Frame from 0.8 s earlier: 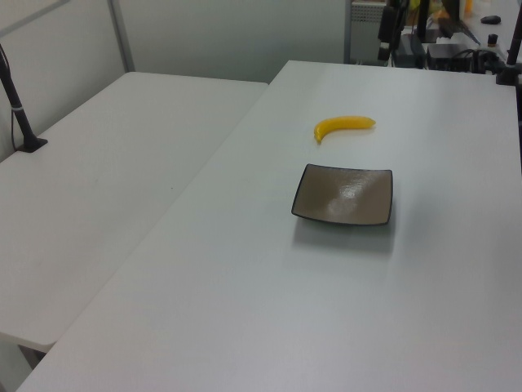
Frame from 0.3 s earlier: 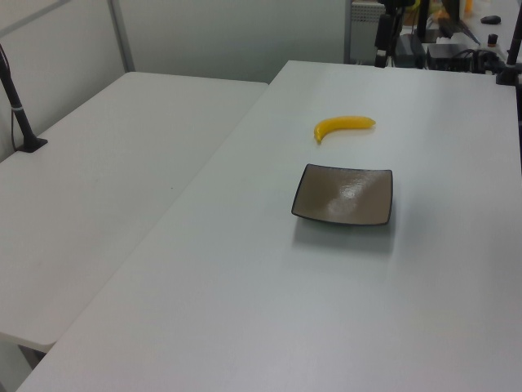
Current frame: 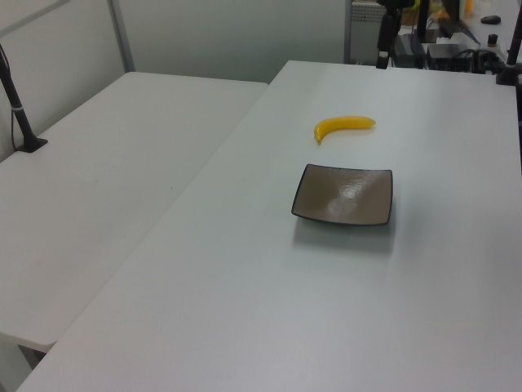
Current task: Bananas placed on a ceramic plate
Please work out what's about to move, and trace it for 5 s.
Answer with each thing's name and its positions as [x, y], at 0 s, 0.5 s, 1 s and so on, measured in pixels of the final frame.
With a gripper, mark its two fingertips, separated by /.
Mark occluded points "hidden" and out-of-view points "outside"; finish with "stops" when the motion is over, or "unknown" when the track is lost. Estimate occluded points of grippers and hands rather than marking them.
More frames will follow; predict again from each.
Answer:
yellow banana: [343, 125] [343, 125] [343, 125] [343, 125] [343, 125] [343, 125] [343, 125] [343, 125] [343, 125] [342, 125] [353, 95]
gripper: [377, 62]/[370, 75] [371, 67]/[384, 80] [369, 62]/[382, 74] [358, 55]/[367, 66] [348, 74]/[356, 85] [344, 84]/[351, 96] [334, 88]/[339, 102] [330, 110]/[335, 126] [331, 124]/[335, 135] [330, 126]/[332, 132] [334, 100]/[336, 105]

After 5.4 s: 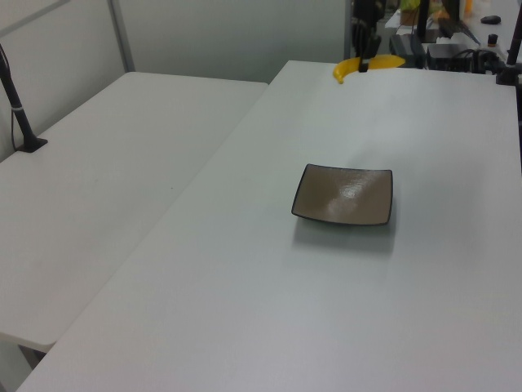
yellow banana: [366, 66] [387, 77] [391, 115] [384, 146] [371, 172] [366, 186] [348, 186] stops
gripper: [350, 72]/[354, 76] [368, 88]/[374, 90] [374, 130]/[380, 131] [366, 162]/[371, 164] [356, 181]/[361, 183] [351, 183]/[358, 187] [345, 171]/[358, 178] [350, 126]/[351, 136] [388, 60]/[375, 72] [405, 48]/[386, 60] [381, 49]/[369, 61]

